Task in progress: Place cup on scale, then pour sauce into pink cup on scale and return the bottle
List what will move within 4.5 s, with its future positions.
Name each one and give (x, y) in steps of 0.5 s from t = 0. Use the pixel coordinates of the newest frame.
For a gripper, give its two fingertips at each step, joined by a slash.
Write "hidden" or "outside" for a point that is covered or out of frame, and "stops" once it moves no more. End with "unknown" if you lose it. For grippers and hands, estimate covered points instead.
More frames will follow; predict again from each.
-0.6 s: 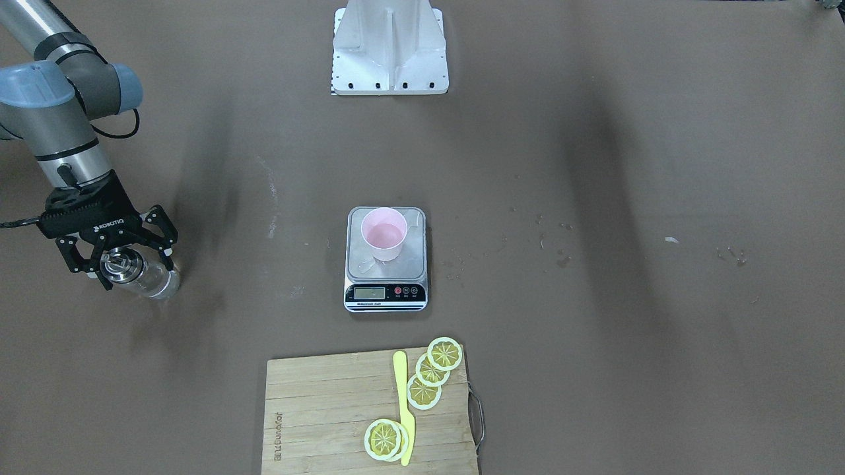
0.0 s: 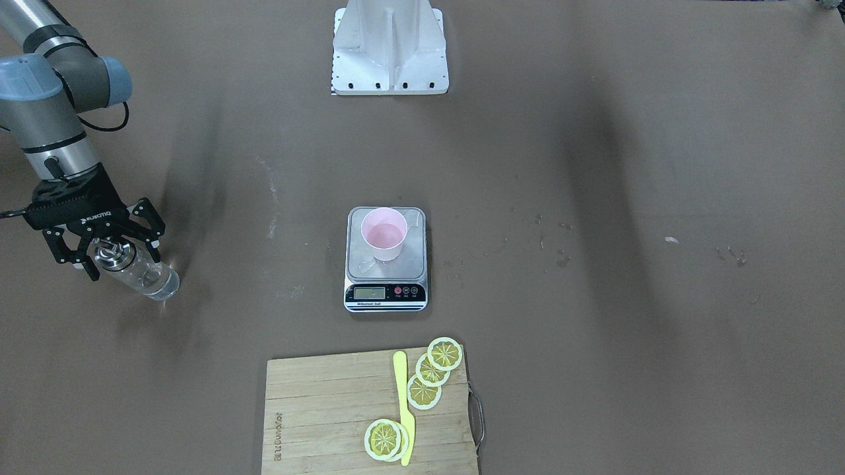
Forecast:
robot's right gripper: (157, 262)/(101, 278) (151, 236)/(95, 253) (137, 216)/(82, 232) (60, 191)/(5, 208) outside outside outside outside outside outside

